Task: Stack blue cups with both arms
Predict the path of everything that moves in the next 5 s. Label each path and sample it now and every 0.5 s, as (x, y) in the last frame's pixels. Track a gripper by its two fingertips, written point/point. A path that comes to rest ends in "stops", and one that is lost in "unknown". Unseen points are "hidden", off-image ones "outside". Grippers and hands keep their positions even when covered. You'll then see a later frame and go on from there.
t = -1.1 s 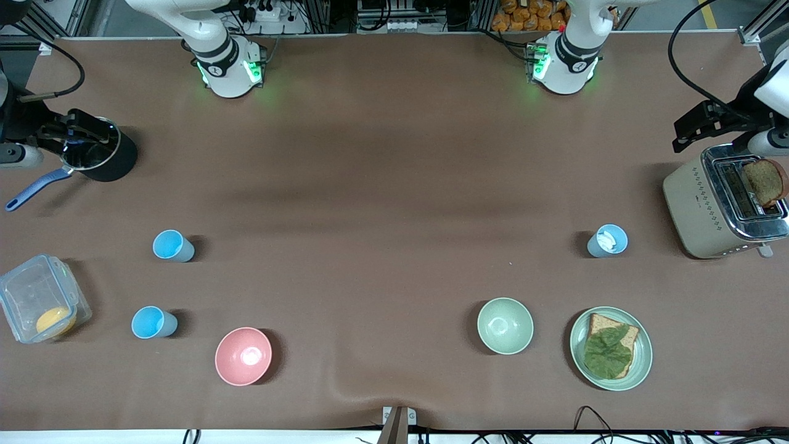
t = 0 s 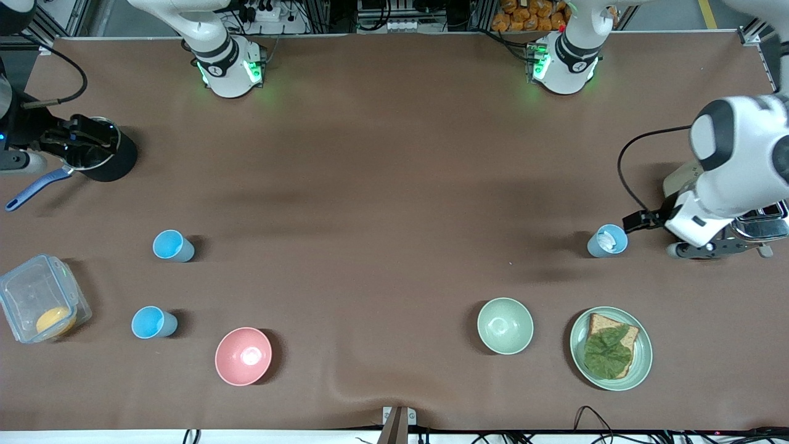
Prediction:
pale blue cup with white contents: (608, 241) (608, 241) (608, 241) (606, 241) (587, 242) (515, 236) (414, 199) (369, 175) stops
blue cup: (174, 245) (174, 245) (174, 245) (174, 245) (174, 245) (174, 245) (174, 245) (175, 245) (182, 243) (189, 240) (219, 232)
robot's left gripper: (627, 231)/(665, 228) (602, 238)/(636, 234) (604, 237)/(637, 233) (607, 239)/(623, 237) (607, 243)/(608, 243) (528, 242)/(529, 242) (419, 193)/(421, 193) (374, 171)/(376, 170) (372, 182)/(385, 180) (364, 162)/(400, 156) (446, 200)/(482, 183)
robot's right gripper: (67, 153)/(114, 150) (76, 183)/(121, 180) (72, 193)/(116, 192) (81, 214)/(122, 211) (98, 243)/(135, 242) (124, 244)/(158, 242) (135, 243)/(167, 241) (143, 243)/(166, 242) (157, 241)/(158, 241) (171, 238)/(172, 238) (205, 228)/(206, 228)

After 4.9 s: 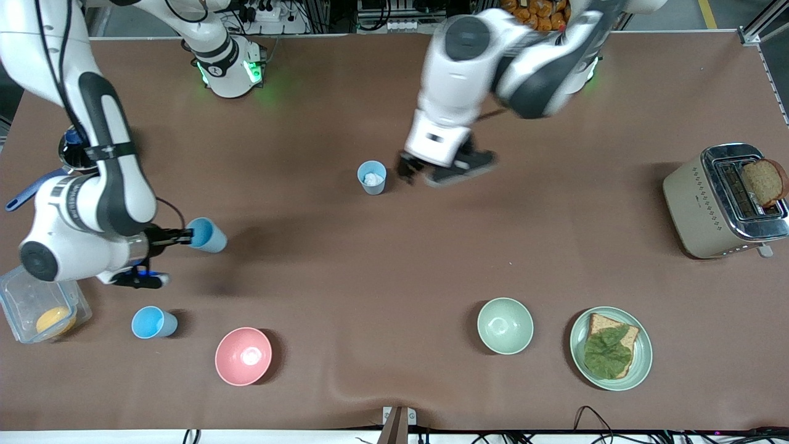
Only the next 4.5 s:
blue cup: (207, 234) (247, 225) (306, 195) (334, 182) (363, 169) (376, 168) stops
robot's left gripper: (412, 183)/(449, 170) (513, 204)/(552, 186) (575, 181)/(622, 169) (644, 166)/(694, 159) (662, 160)/(714, 153) stops
robot's right gripper: (192, 231)/(193, 231) (230, 221)/(232, 221) (295, 186)/(296, 187) (347, 154)/(348, 154) (359, 153)/(360, 153) (363, 153)/(367, 154) (315, 157)/(344, 168) (246, 173)/(283, 182) (163, 179)/(203, 185) (79, 174)/(126, 175)

